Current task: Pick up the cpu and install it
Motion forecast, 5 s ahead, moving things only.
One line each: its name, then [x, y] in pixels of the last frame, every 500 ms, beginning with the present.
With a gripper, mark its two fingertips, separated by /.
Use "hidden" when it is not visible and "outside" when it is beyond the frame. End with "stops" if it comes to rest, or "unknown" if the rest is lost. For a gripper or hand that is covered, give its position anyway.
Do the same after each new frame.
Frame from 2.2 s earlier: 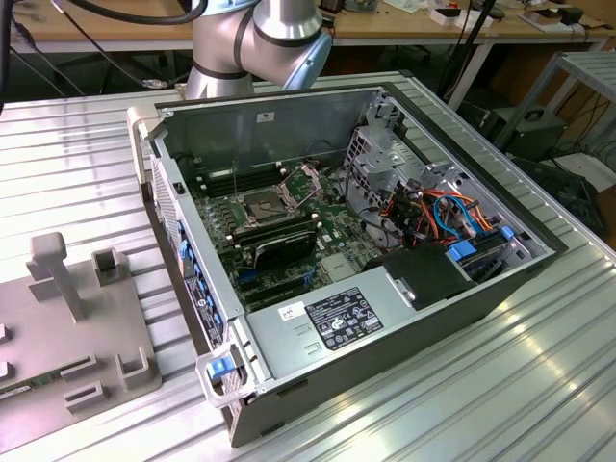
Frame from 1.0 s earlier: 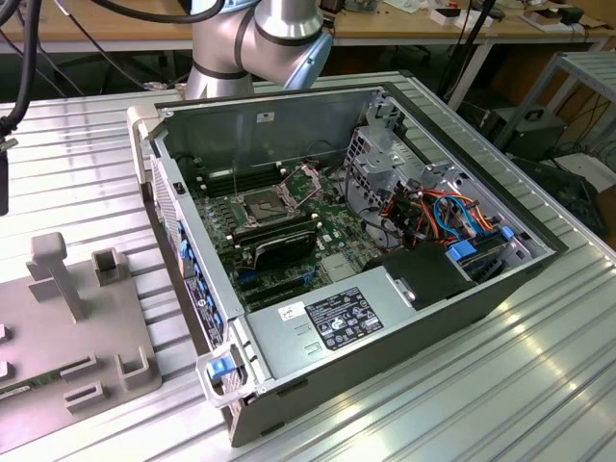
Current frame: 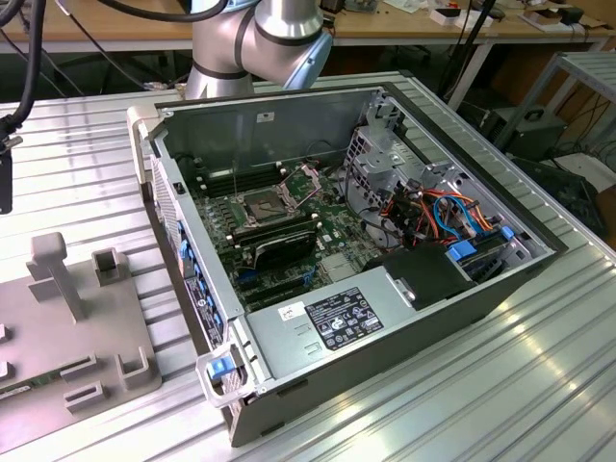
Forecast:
square silver CPU: hidden hidden [3, 244] [9, 239] [22, 235] [37, 232] [52, 229] [68, 226] [84, 223] [100, 219] [116, 216]
gripper: outside outside [15, 237]/outside [33, 233]/outside [48, 230]/outside [63, 227]/[3, 240] [83, 222]/[25, 235] [100, 219]/[44, 231] [118, 215]/[65, 227] [130, 213]/[77, 224] [142, 210]/[91, 221]

